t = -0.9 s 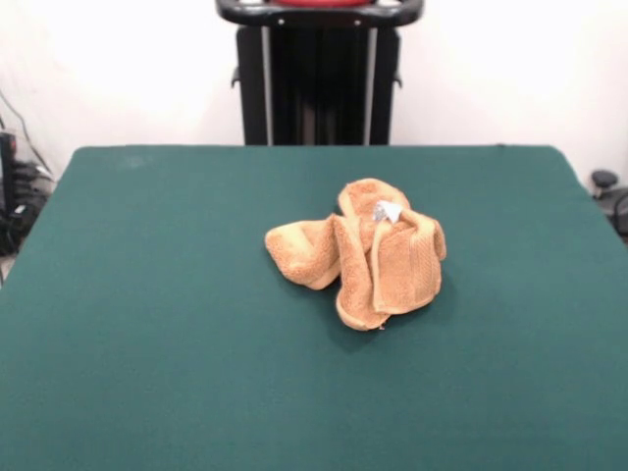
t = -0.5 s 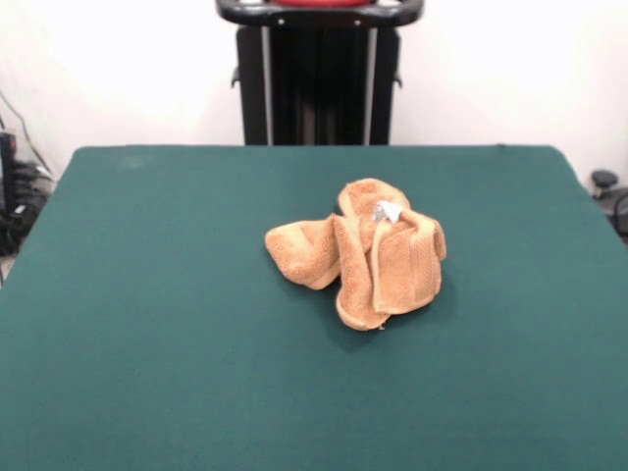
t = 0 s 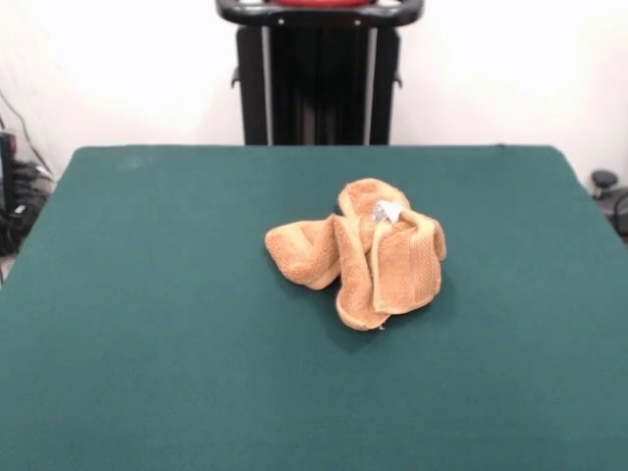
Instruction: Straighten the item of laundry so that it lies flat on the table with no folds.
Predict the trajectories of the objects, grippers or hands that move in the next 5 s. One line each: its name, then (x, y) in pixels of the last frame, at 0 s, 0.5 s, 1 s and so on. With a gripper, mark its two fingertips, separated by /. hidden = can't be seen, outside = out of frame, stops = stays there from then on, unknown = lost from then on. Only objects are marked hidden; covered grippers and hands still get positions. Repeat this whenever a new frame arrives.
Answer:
orange towel: (364, 253) (364, 253) (364, 253) (364, 253) (364, 253) (364, 253) (365, 256) (366, 260) (366, 263) stops
gripper: outside (345, 72)/(301, 81) (353, 130)/(314, 141) (353, 168)/(317, 180) (369, 207)/(334, 220) (388, 231)/(355, 246) (391, 244)/(358, 259) (394, 254)/(360, 269) (396, 264)/(362, 278) (393, 271)/(359, 286) (393, 281)/(358, 295)

